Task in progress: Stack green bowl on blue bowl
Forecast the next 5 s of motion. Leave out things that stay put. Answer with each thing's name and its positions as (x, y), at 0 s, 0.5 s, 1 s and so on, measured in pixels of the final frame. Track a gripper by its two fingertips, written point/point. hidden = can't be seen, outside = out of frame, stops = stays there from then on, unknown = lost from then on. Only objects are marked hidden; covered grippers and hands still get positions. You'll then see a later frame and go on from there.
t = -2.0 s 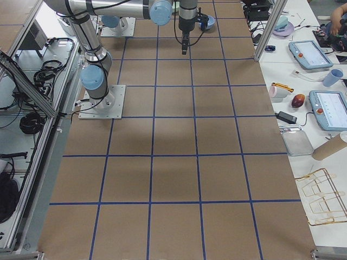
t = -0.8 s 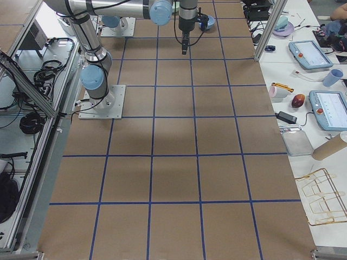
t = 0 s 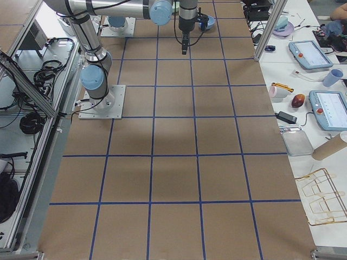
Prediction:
robot's left gripper: outside outside outside outside outside/(168, 2) (168, 1)/(168, 6) (168, 4)/(168, 8) (168, 6)/(168, 9) stops

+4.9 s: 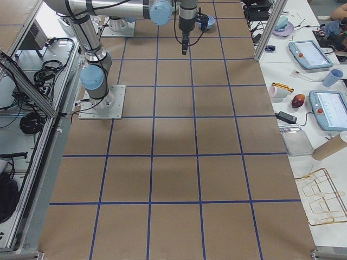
green bowl: (173, 7) (173, 7) (173, 4) (176, 1) (186, 1) (196, 1) (202, 3) (206, 8) (209, 13) (208, 14) (208, 16)
robot's left gripper: (168, 8)/(168, 8) (168, 7)/(168, 7) (170, 4)/(169, 4) outside outside outside (200, 5)/(200, 5) (202, 10)/(202, 10) (201, 13)/(201, 13) stops

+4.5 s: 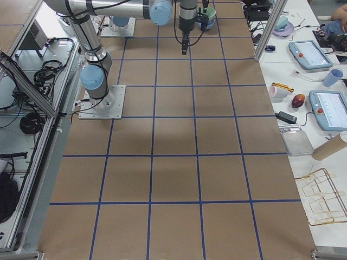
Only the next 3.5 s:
robot's left gripper: (200, 14)/(200, 14) (200, 12)/(201, 14) (200, 5)/(202, 8) outside/(197, 4) outside outside stops

